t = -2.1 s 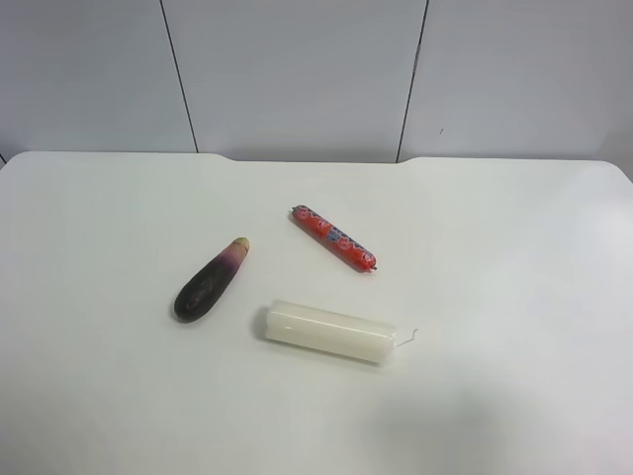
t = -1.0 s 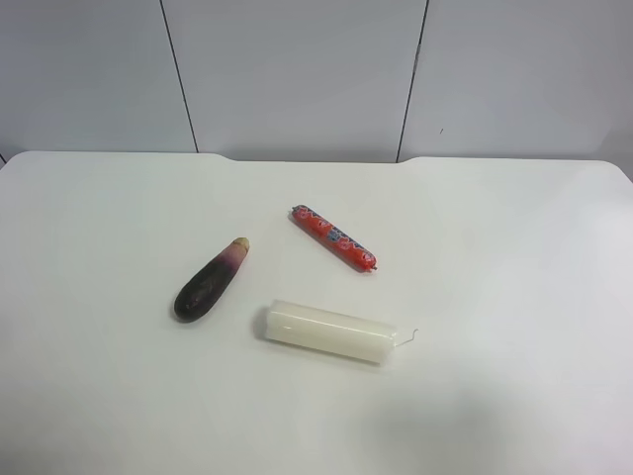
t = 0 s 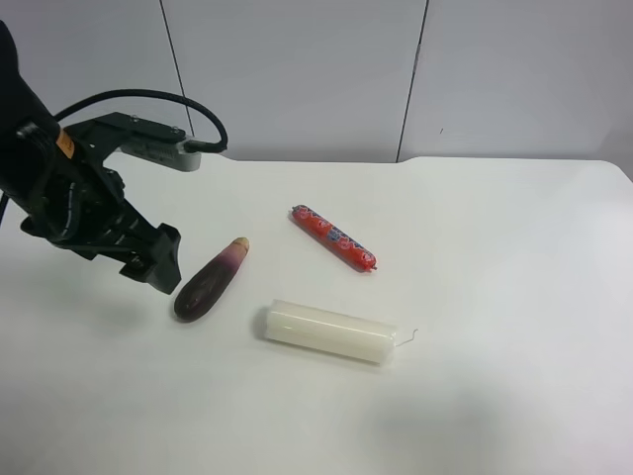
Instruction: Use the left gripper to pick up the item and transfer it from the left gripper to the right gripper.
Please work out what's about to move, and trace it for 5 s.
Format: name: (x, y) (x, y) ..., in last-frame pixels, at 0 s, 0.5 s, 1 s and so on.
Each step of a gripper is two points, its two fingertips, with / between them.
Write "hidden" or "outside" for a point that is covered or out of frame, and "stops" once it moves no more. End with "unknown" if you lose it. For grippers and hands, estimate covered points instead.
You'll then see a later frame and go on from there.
purple eggplant: (211, 281) (211, 281) (211, 281) (207, 276) (200, 264) (192, 252) (190, 248) (195, 257) (194, 279) (221, 324) (231, 334)
left gripper: (170, 292)/(164, 271) (200, 297)/(177, 277) (221, 308)/(183, 287) (216, 315)/(178, 292) (200, 308)/(167, 283) (183, 300)/(157, 274) (170, 303)/(150, 271) (163, 319)/(147, 277) (144, 346)/(132, 293) (153, 390)/(153, 324) (160, 398)/(163, 331)
right gripper: outside outside outside outside outside outside outside outside outside (576, 321)/(573, 291) (461, 336)/(480, 227)

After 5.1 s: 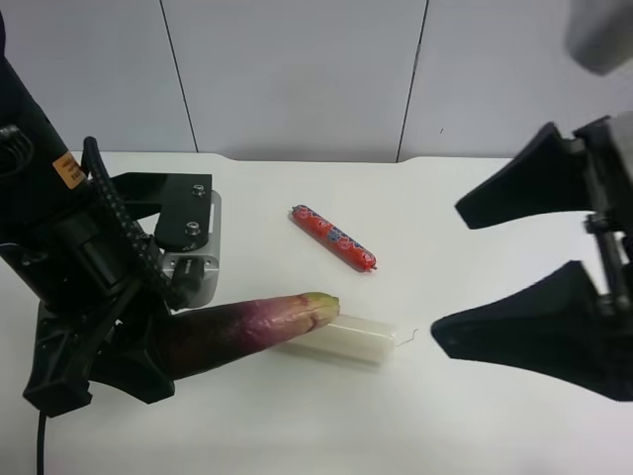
purple eggplant: (231, 334) (244, 314) (257, 293) (267, 276) (267, 278) (259, 273) (255, 271) stops
left gripper: (161, 398)/(164, 331) (173, 377)/(174, 308) (184, 356)/(185, 285) (193, 339)/(193, 267) (190, 341)/(192, 266) (191, 357)/(199, 251) (163, 356)/(178, 237) (92, 337)/(102, 210) outside outside outside
right gripper: (438, 339)/(462, 215) (386, 354)/(410, 225) (334, 368)/(358, 235) (290, 376)/(315, 243) (278, 342)/(302, 259) (275, 319)/(293, 264) stops

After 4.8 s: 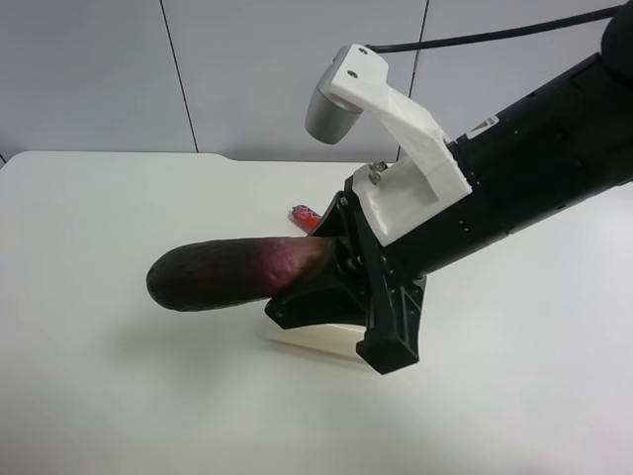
purple eggplant: (252, 271) (252, 271) (253, 246) (397, 174) (460, 168) (458, 215) (446, 232) (452, 271) (461, 268) (467, 266) (467, 266)
right gripper: (273, 318)/(292, 262) (273, 318)/(292, 262) (275, 294)/(291, 242) (408, 209)/(410, 169) (463, 195)/(456, 162) (456, 237)/(445, 206) (450, 246)/(434, 219) (495, 237)/(438, 235) (552, 197)/(480, 201) (584, 174)/(503, 181) outside

